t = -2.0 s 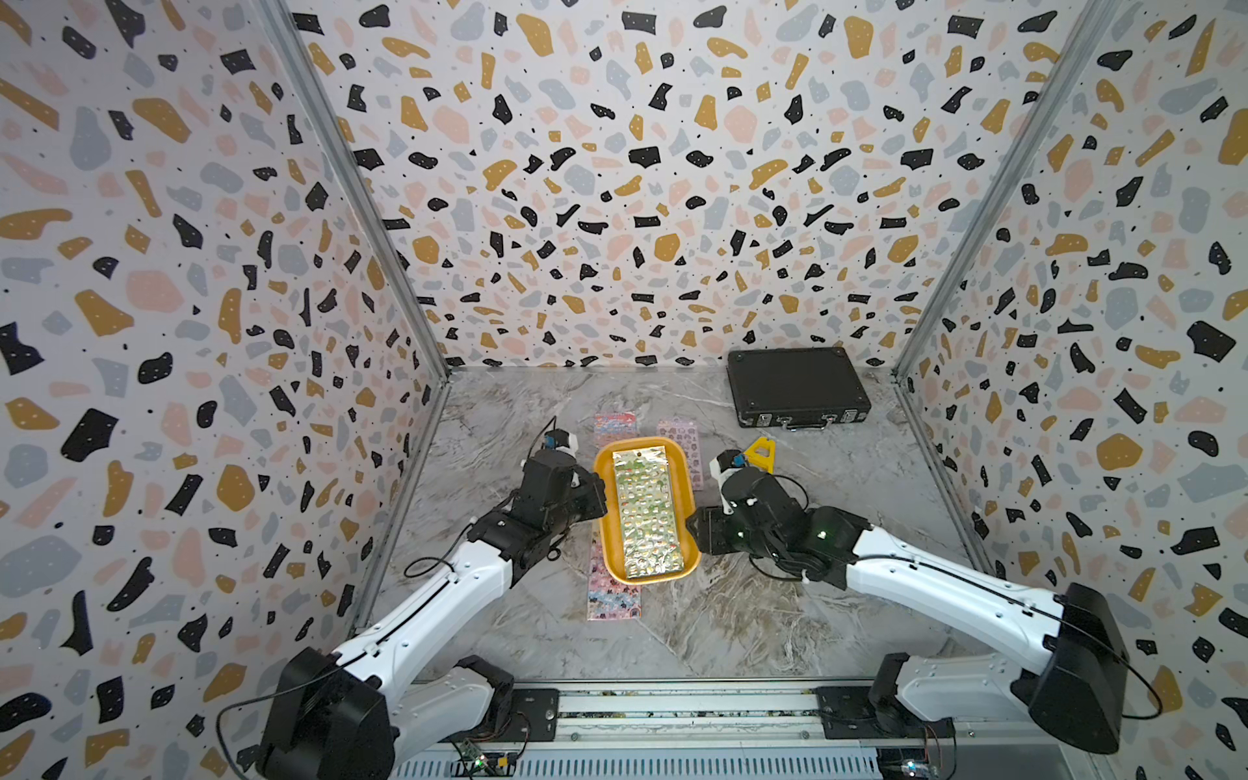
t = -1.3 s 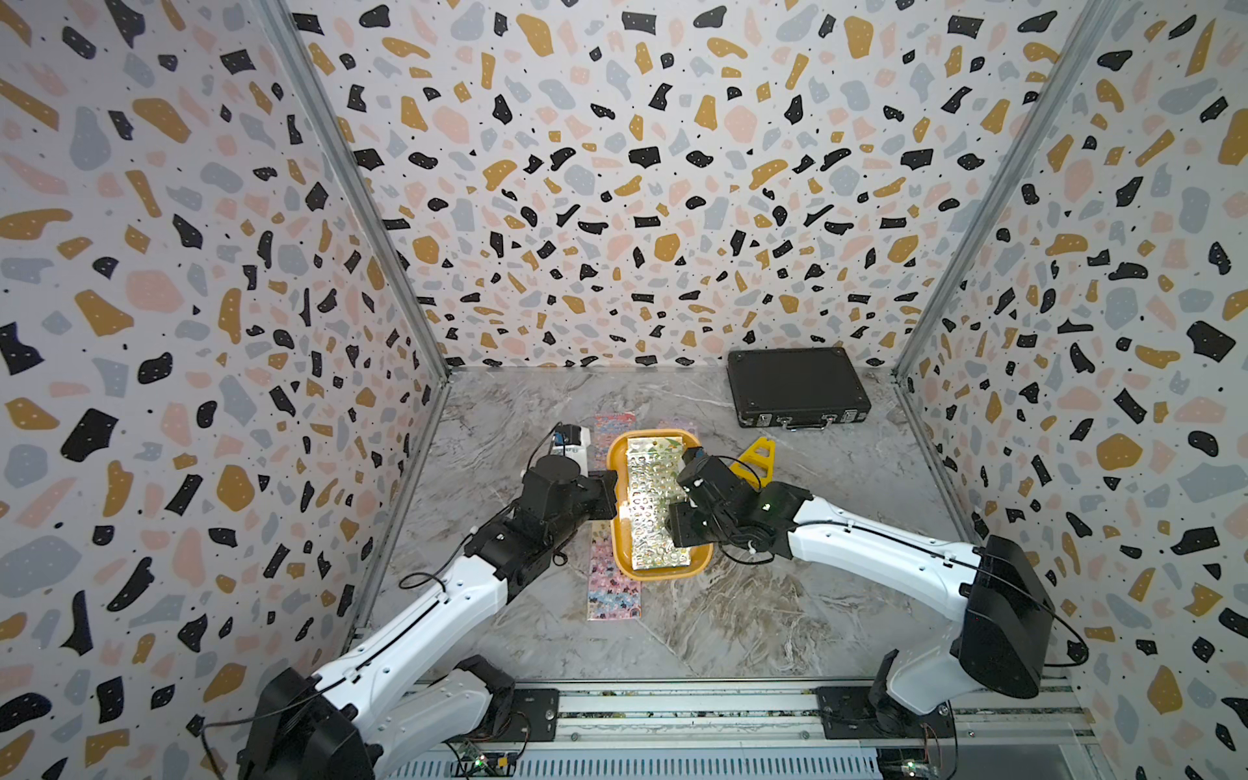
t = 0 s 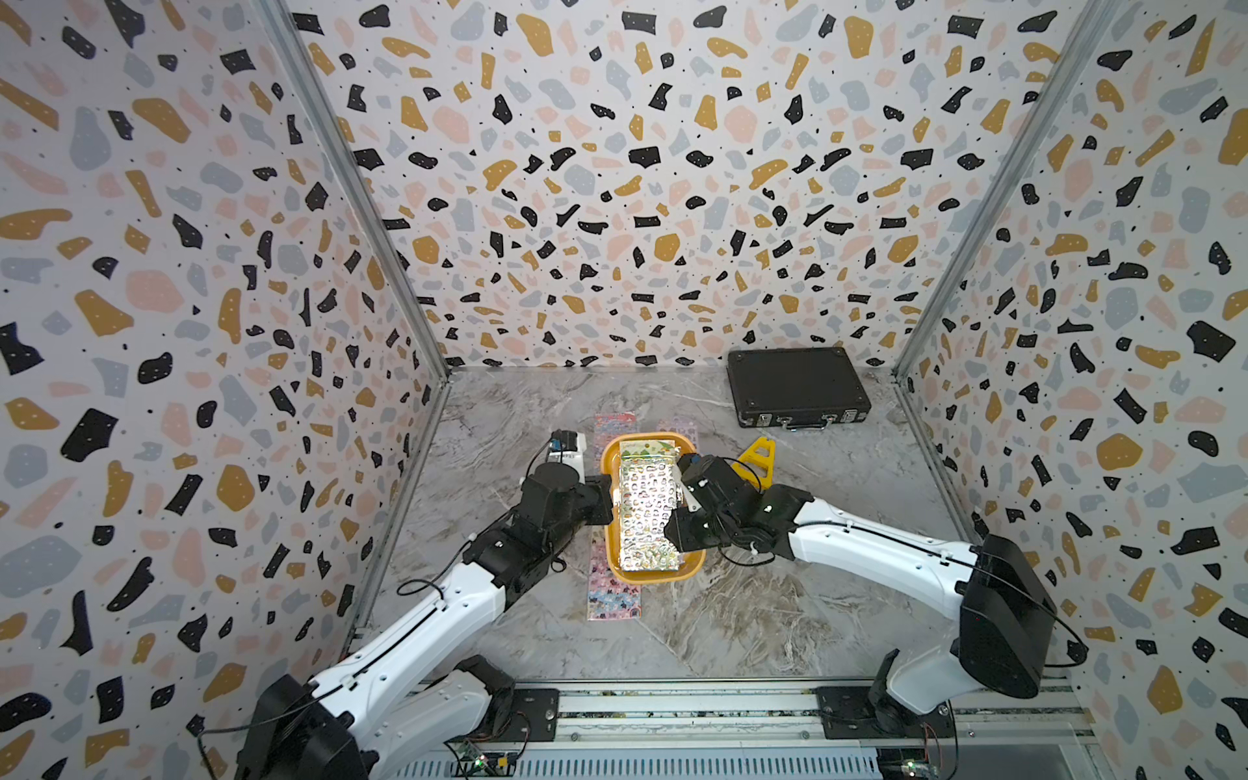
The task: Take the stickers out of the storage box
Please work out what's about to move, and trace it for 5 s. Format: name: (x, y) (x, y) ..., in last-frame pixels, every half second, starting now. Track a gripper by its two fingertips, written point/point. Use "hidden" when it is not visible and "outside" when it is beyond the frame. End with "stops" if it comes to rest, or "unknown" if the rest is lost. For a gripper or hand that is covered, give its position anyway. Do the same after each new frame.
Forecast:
yellow storage box: (653, 507) (653, 511) (652, 513) (637, 507) (603, 487) (583, 489) (586, 489) (587, 488) (587, 487) (596, 491) (633, 509)
yellow-green sticker sheet: (649, 507) (645, 511) (642, 514) (653, 502) (714, 476) (718, 556) (688, 552) (681, 558) stops
mint green sticker sheet: hidden (653, 515) (652, 515) (635, 509) (601, 487) (579, 491) (584, 491) (585, 490) (585, 489) (594, 493) (631, 510)
left gripper: (605, 503)/(614, 499) (606, 504)/(616, 501) (605, 505)/(615, 501) (595, 504)/(605, 500) (564, 503)/(573, 499) (548, 511)/(558, 507) (551, 511)/(561, 507) (552, 511)/(562, 507) (552, 511)/(562, 507) (557, 511)/(566, 507) (587, 509)/(597, 505)
right gripper: (665, 526)/(667, 536) (661, 528)/(663, 535) (657, 532)/(659, 538) (662, 524)/(664, 530) (716, 499)/(718, 505) (721, 571)/(725, 575) (697, 568)/(701, 572) (689, 574)/(693, 578) (687, 572)/(700, 581) (704, 560)/(711, 572) (713, 525)/(718, 537)

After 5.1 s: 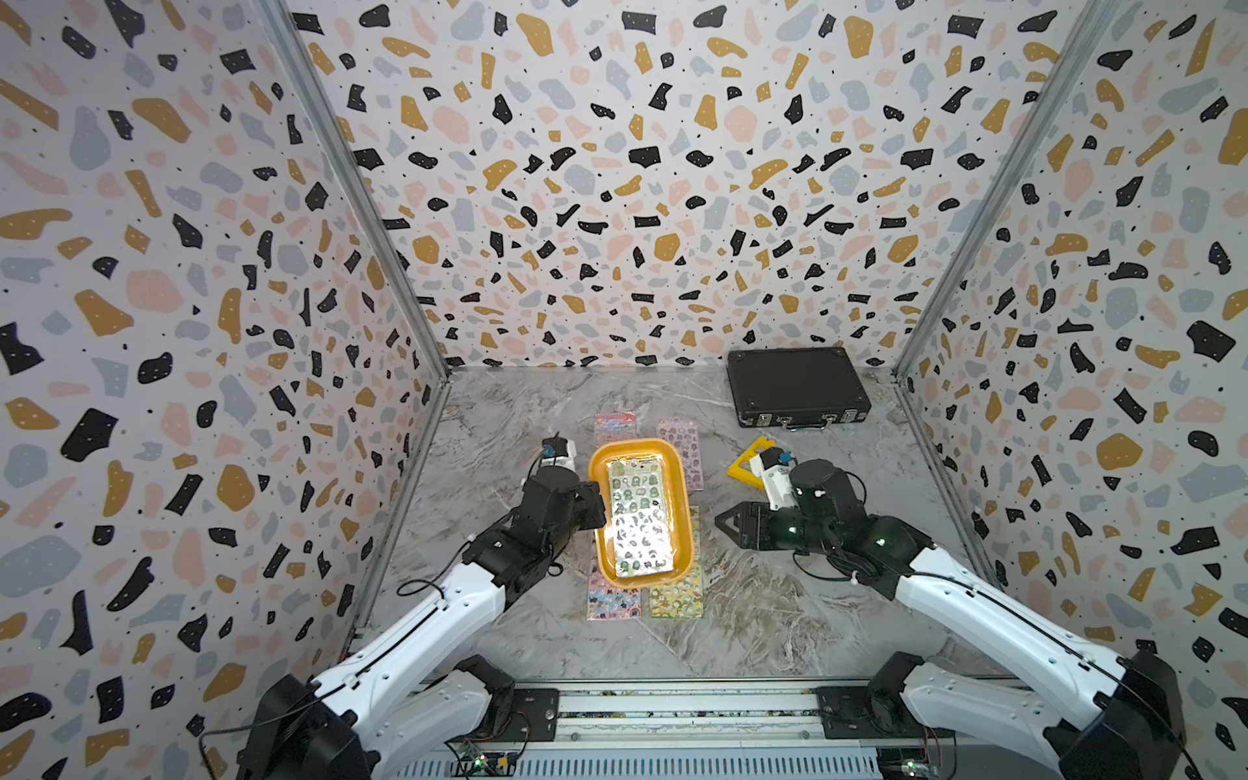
yellow storage box: (642, 513) (644, 510) (642, 507) (638, 501) (638, 501) (638, 502) (640, 505) (642, 507) (642, 509) (634, 503) (620, 493)
mint green sticker sheet: (640, 515) (641, 514) (638, 509) (634, 503) (634, 503) (634, 504) (634, 506) (635, 508) (633, 511) (663, 486) (743, 486)
peach pink sticker sheet: hidden hidden hidden hidden hidden hidden hidden hidden (640, 509) (629, 503) (616, 493)
right gripper: (714, 517)/(720, 528) (677, 522)/(683, 536) (656, 525)/(662, 541) (648, 526)/(656, 546) (644, 525)/(652, 545) (642, 525)/(649, 542) (644, 527)/(649, 539) (644, 530)/(647, 536) (642, 532)/(644, 538) (674, 509)/(676, 515) (753, 503)/(755, 509)

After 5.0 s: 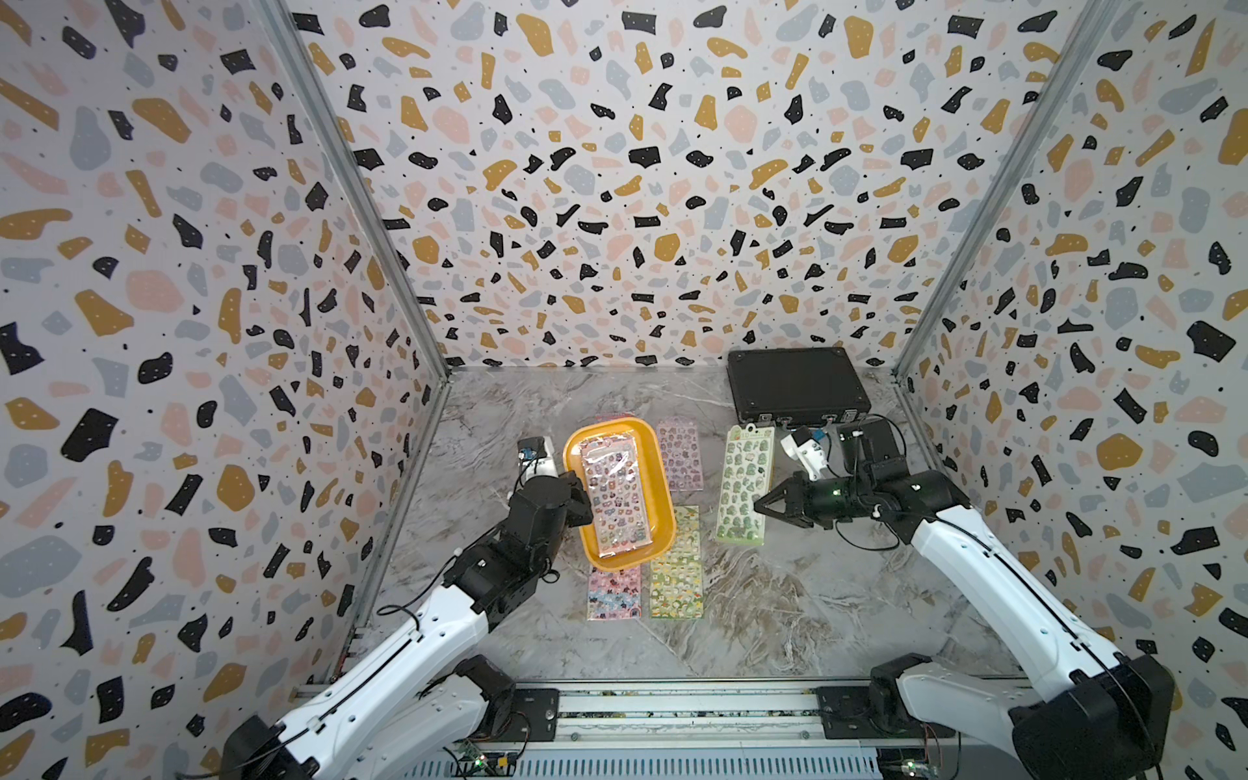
yellow storage box: (620, 493) (614, 489) (617, 489) (618, 491) (618, 491) (627, 496) (637, 503) stops
mint green sticker sheet: (743, 486) (741, 548) stops
peach pink sticker sheet: (616, 493) (612, 489) (614, 489) (616, 491) (616, 491) (625, 496) (635, 503) stops
right gripper: (753, 503)/(755, 509) (751, 560)/(755, 564) (754, 566)/(758, 572) (755, 566)/(763, 573) (758, 555)/(764, 564) (720, 541)/(725, 553) (671, 528)/(677, 542) (650, 523)/(656, 541) (643, 523)/(651, 542) (642, 524)/(649, 539) (646, 520)/(651, 528)

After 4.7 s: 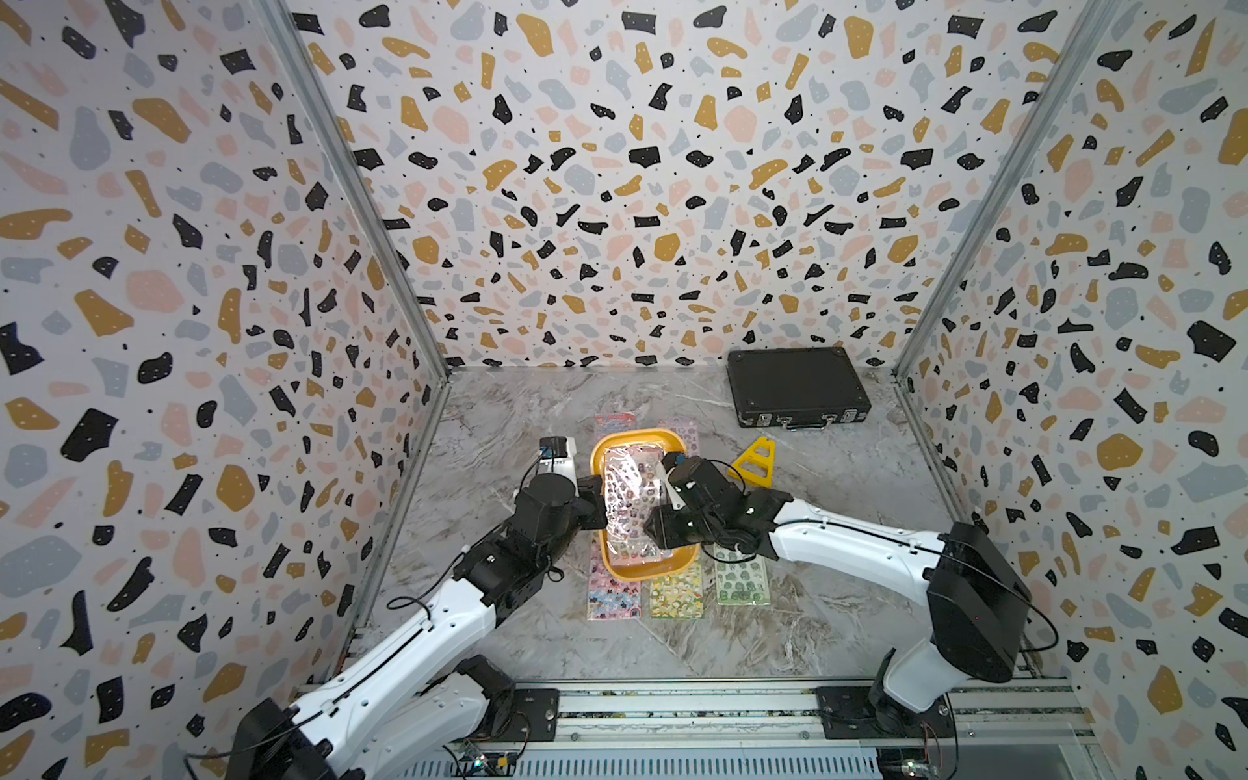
yellow storage box: (643, 503) (645, 505) (645, 505) (643, 504) (632, 501) (619, 495) (614, 491) (620, 491) stops
peach pink sticker sheet: (634, 503) (636, 505) (638, 505) (643, 504) (667, 486) (745, 458) (800, 464) (801, 471) stops
right gripper: (643, 525)/(649, 536) (647, 517)/(651, 523) (647, 521)/(651, 527) (655, 526)/(657, 532) (686, 510)/(688, 515) (757, 483)/(760, 489) (808, 481)/(812, 486) (817, 478)/(820, 482) (824, 496)/(828, 500) stops

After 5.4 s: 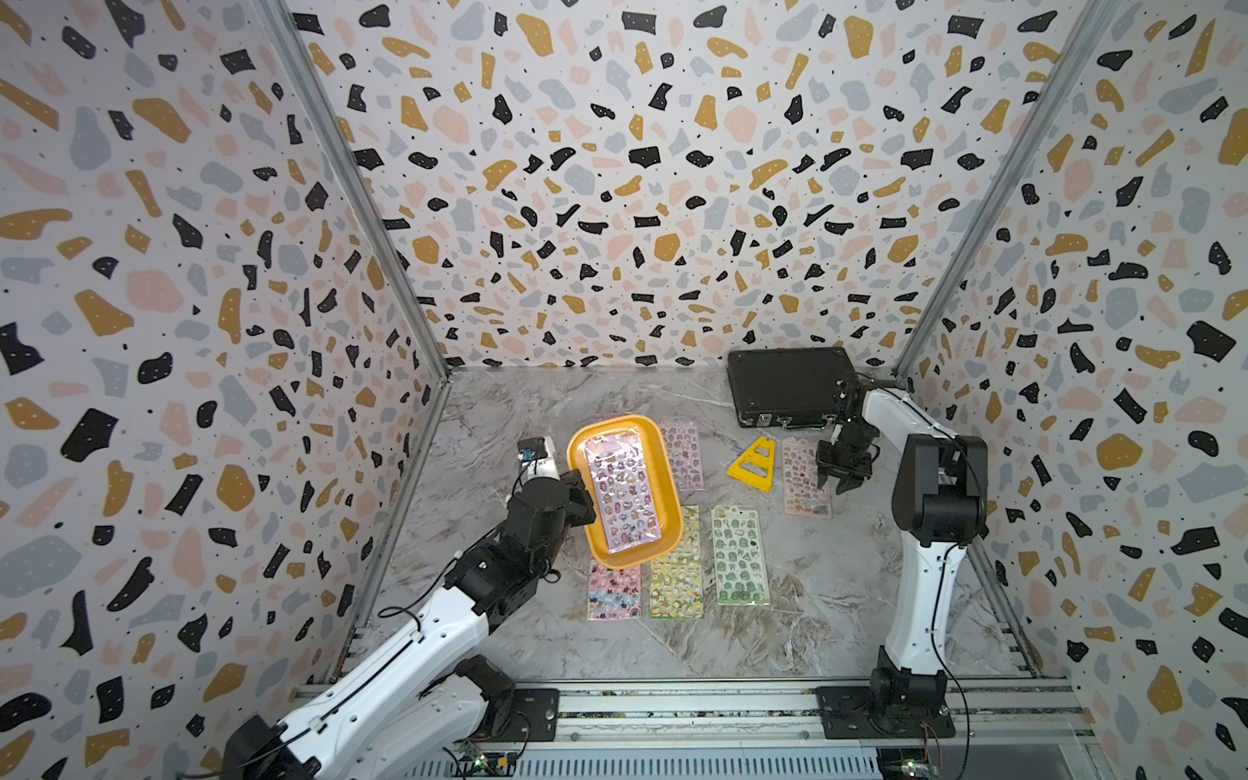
yellow storage box: (626, 491) (638, 498) (647, 500) (653, 501) (651, 499) (651, 499) (651, 499) (653, 501) (653, 503) (643, 499) (632, 495)
lilac pink sticker sheet: (622, 489) (634, 497) (644, 500) (651, 501) (648, 499) (643, 496) (638, 493) (645, 499) (651, 503) (673, 482) (821, 419)
right gripper: (817, 484)/(837, 493) (782, 459)/(793, 470) (720, 483)/(729, 497) (662, 518)/(670, 535) (658, 523)/(666, 542) (654, 518)/(659, 532) (649, 513)/(653, 523) (640, 519)/(642, 525) (655, 519)/(657, 525) (679, 489)/(681, 495) (821, 429)/(823, 435)

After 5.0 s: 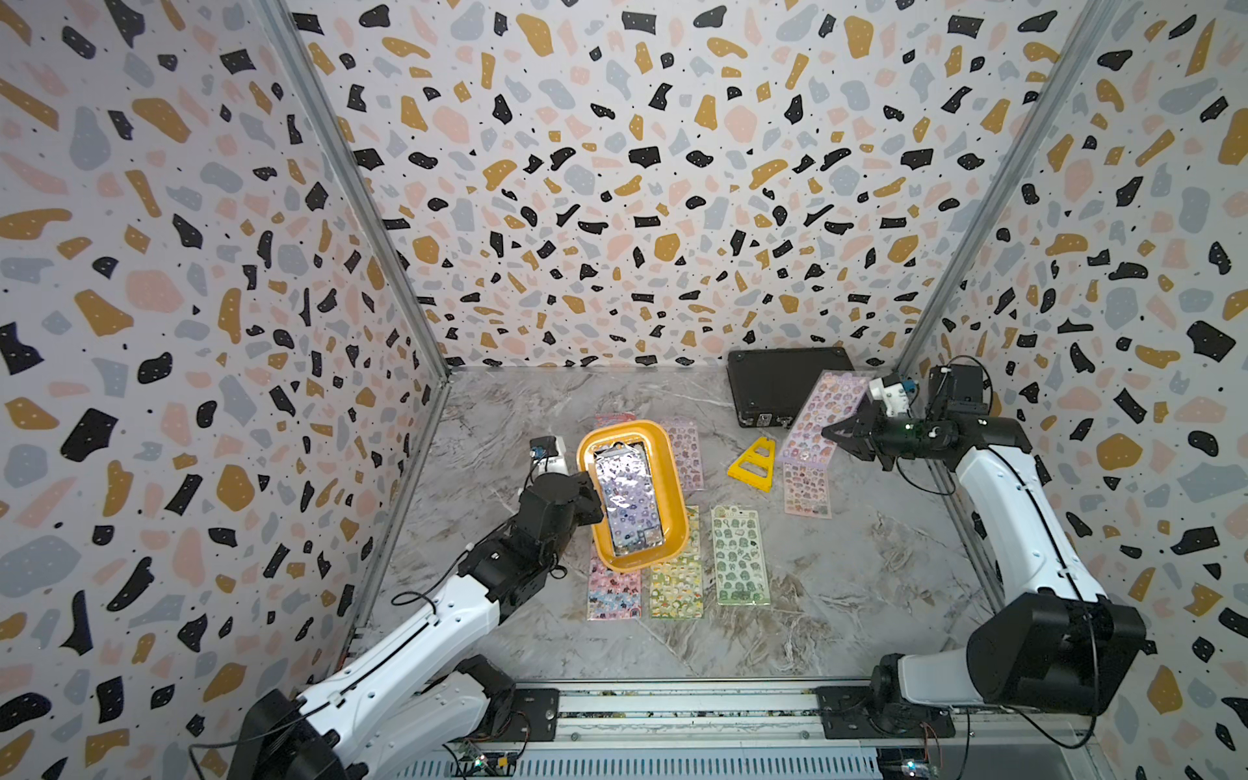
lilac pink sticker sheet: (821, 419) (849, 457) (871, 475) (871, 492) (866, 492) (866, 484) stops
right gripper: (821, 429)/(823, 435) (845, 458)/(849, 462) (866, 477)/(870, 480) (879, 497)/(883, 501) (878, 500)/(887, 505) (874, 491)/(895, 497) (868, 486)/(891, 489) (879, 458)/(899, 466) (797, 478)/(812, 491) (715, 499)/(725, 516) (665, 511)/(673, 530)

